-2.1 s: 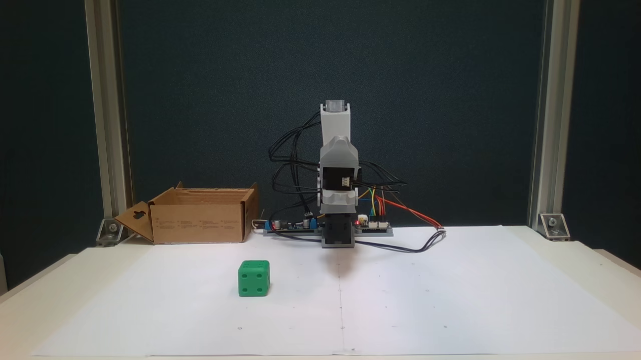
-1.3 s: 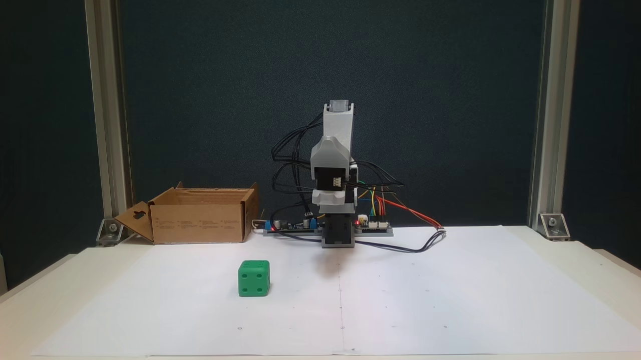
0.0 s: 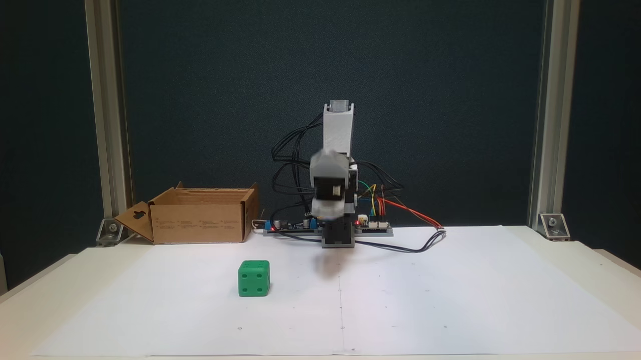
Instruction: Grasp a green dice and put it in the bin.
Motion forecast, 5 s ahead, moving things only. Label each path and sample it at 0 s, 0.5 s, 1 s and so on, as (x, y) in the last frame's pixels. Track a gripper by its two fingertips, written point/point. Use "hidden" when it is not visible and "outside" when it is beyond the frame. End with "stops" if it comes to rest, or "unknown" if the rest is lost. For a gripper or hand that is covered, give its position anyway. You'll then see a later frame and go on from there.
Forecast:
gripper: (332, 139)/(332, 182) (326, 137)/(328, 181) (310, 165)/(318, 189) (294, 200)/(310, 195) (294, 194)/(299, 191) (267, 216)/(279, 207) (250, 237)/(265, 223) (250, 247)/(265, 231) (255, 271)/(269, 251) (254, 277)/(265, 259) (250, 288)/(261, 270)

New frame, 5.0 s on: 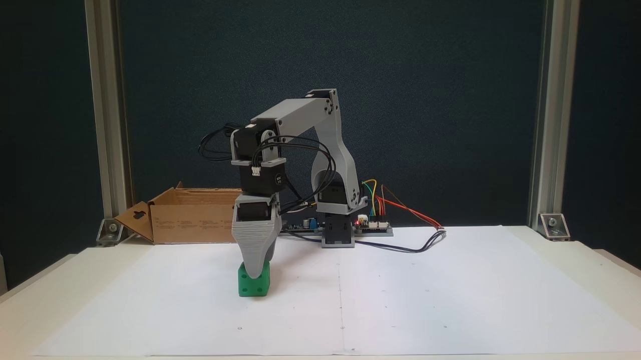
green dice: (254, 278) (254, 278) (254, 278) (254, 278) (254, 278) (254, 278) (255, 252) (256, 209) (247, 172) (209, 164) (209, 174)
gripper: (250, 288)/(261, 270) (241, 288)/(254, 272) (237, 300)/(251, 282) (235, 308)/(250, 289) (235, 310)/(249, 292) (242, 311)/(253, 295) (246, 307)/(252, 298) (252, 224)/(258, 221) (225, 183)/(235, 185) (169, 166)/(187, 170) (190, 178)/(205, 181)

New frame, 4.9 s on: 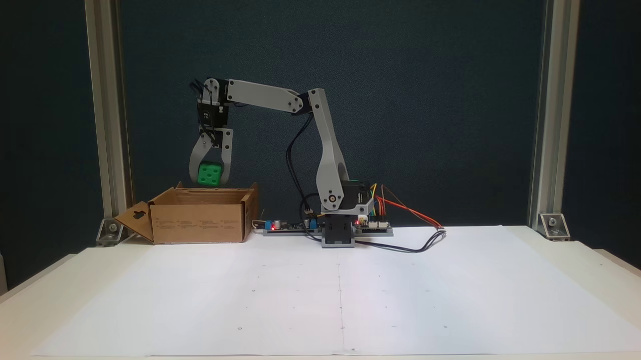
gripper: (186, 175)/(202, 178) (179, 180)/(208, 184) (116, 128)/(152, 153) (252, 81)/(266, 128) (377, 110)/(368, 155) (359, 98)/(355, 148) (347, 109)/(344, 158) (344, 124)/(341, 171) (335, 158)/(332, 202) (341, 148)/(339, 192) (347, 150)/(344, 193)

